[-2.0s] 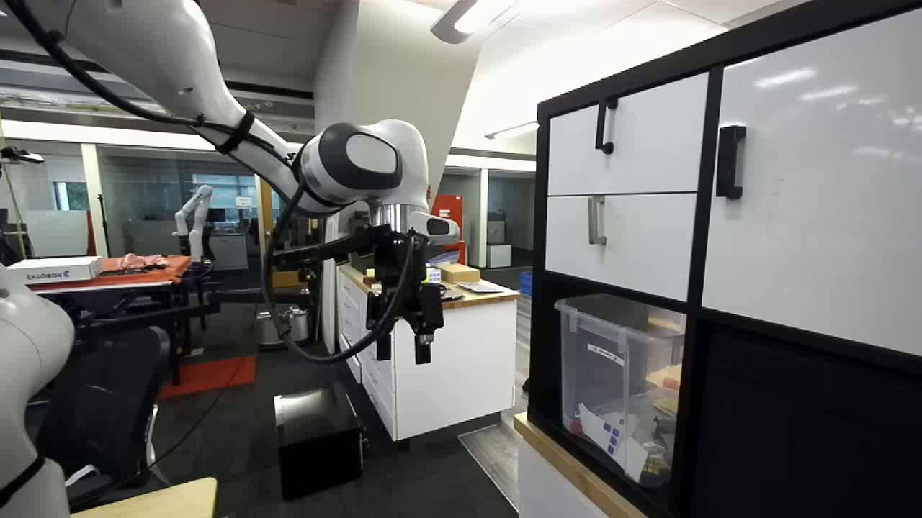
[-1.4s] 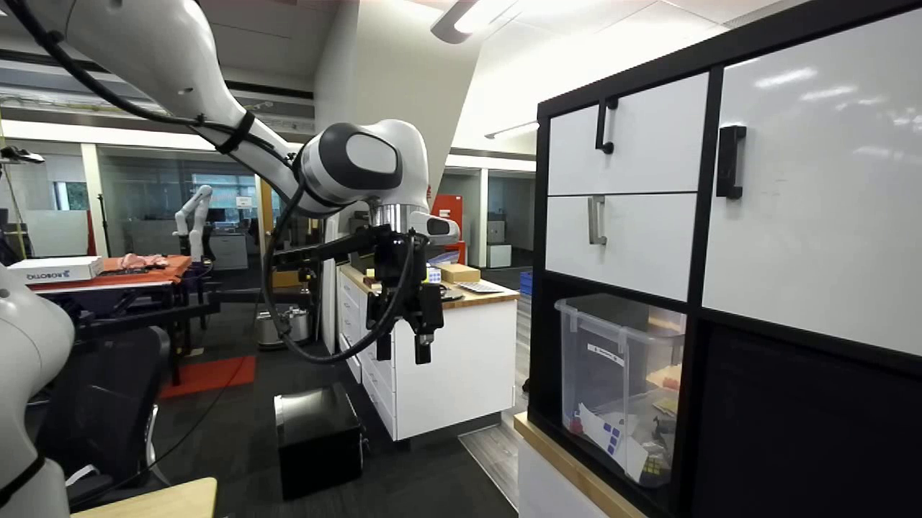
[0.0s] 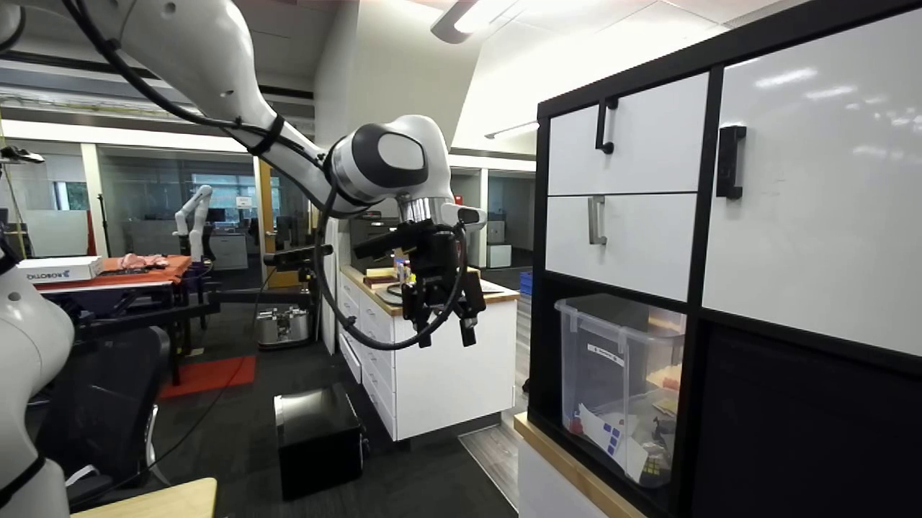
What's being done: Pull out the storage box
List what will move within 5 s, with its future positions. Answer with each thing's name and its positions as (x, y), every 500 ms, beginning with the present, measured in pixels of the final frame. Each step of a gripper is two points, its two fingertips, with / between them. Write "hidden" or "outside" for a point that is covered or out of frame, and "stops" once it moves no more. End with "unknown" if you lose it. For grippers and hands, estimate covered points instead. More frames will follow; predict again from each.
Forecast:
gripper: (468, 345)/(428, 347) (522, 317)/(474, 327) (542, 305)/(493, 323) (542, 304)/(493, 322) (539, 303)/(491, 321) (537, 295)/(492, 316) (550, 301)/(508, 323) (572, 293)/(533, 320) (579, 311)/(540, 339) (589, 311)/(552, 339) (600, 312)/(565, 340)

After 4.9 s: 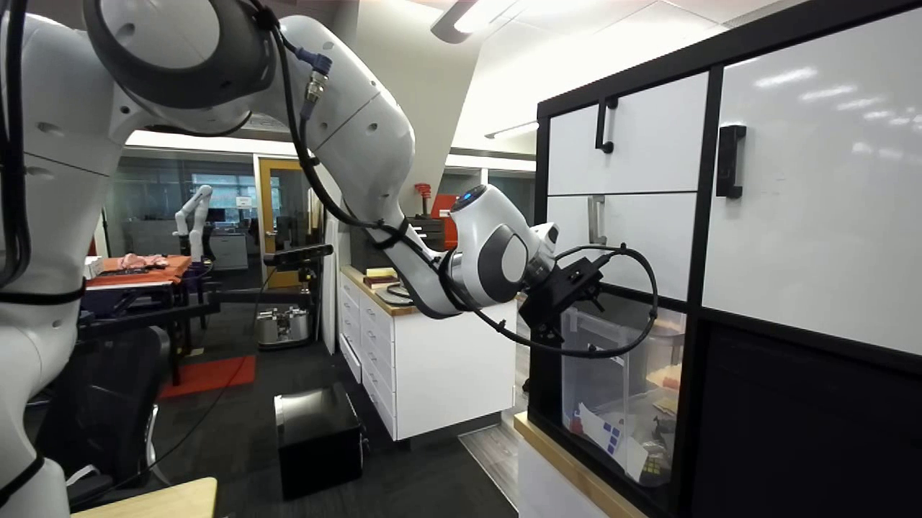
clear plastic storage box: (631, 387) (631, 387) (631, 387) (631, 386) (626, 388) (617, 391) (605, 396) (598, 400) (592, 402) stops
gripper: (598, 311)/(562, 339) (606, 315)/(572, 343) (609, 321)/(584, 342) (602, 322)/(591, 332) (591, 322)/(583, 330) (573, 324)/(565, 332) (549, 332)/(543, 338) (535, 331)/(529, 337) (524, 331)/(518, 338) (522, 319)/(509, 335) (524, 310)/(494, 342)

